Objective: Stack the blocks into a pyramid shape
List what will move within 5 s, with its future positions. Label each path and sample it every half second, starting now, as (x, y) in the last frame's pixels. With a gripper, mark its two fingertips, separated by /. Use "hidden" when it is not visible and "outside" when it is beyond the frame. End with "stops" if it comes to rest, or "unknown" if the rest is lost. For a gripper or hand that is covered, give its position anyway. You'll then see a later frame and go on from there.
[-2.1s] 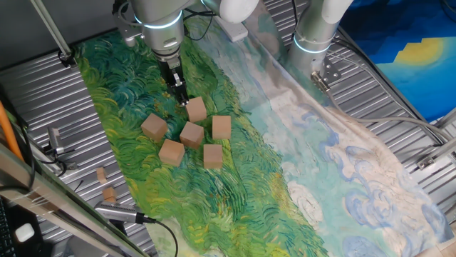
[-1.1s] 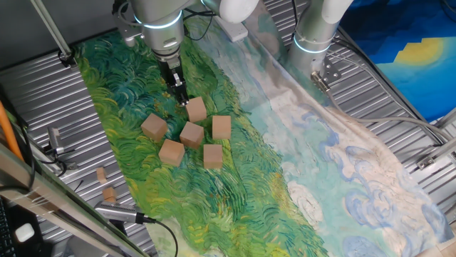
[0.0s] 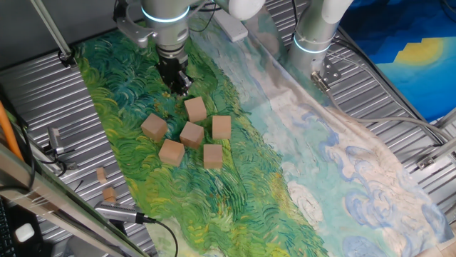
gripper: (180, 97)/(174, 93) (177, 95)/(177, 95) (177, 95)/(177, 95) (177, 95)/(177, 95) (177, 94)/(177, 94) (177, 94)/(177, 94) (177, 94)/(177, 94) (177, 95)/(177, 95) (172, 96)/(172, 96) (162, 103)/(162, 103) (152, 112)/(152, 112)

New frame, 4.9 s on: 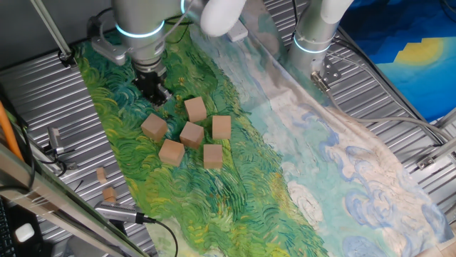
gripper: (156, 108)/(156, 108) (146, 118)/(146, 118) (143, 121)/(143, 121) (144, 121)/(142, 120) (150, 129)/(139, 123) (154, 133)/(139, 125) (148, 126)/(133, 120) (146, 124)/(135, 120) (157, 130)/(142, 122) (169, 136)/(155, 127) (183, 135)/(170, 126)

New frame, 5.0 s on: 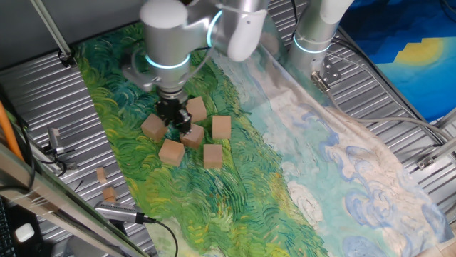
gripper: (182, 136)/(168, 126) (191, 135)/(174, 123) (194, 139)/(176, 126) (195, 141)/(178, 128) (194, 138)/(177, 125) (194, 138)/(177, 125) (198, 138)/(181, 125) stops

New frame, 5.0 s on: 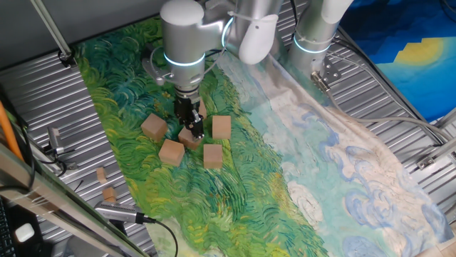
wooden cube: (190, 136) (190, 136) (190, 136) (190, 136) (190, 136) (190, 136) (188, 134) (186, 130) (184, 125) (186, 119) (188, 110)
gripper: (195, 139)/(182, 124) (195, 139)/(181, 124) (196, 139)/(180, 124) (197, 138)/(179, 124) (198, 137)/(178, 125) (199, 139)/(179, 127) (196, 139)/(180, 129) (194, 135)/(180, 125) (191, 129)/(177, 119) (193, 121)/(180, 111) (194, 113)/(182, 102)

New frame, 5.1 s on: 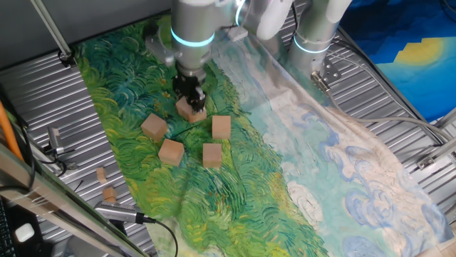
wooden cube: (189, 108) (190, 101) stops
gripper: (194, 111)/(182, 100) (197, 106)/(185, 95) stops

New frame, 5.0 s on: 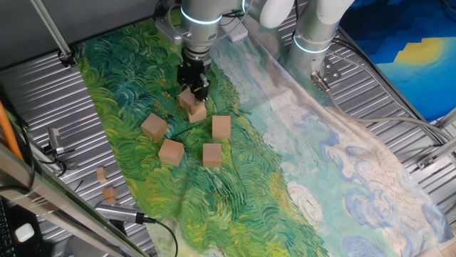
gripper: (197, 104)/(185, 94) (198, 100)/(185, 90) (197, 101)/(183, 89) (186, 101)/(179, 95) (173, 104)/(173, 104) (166, 109)/(166, 109) stops

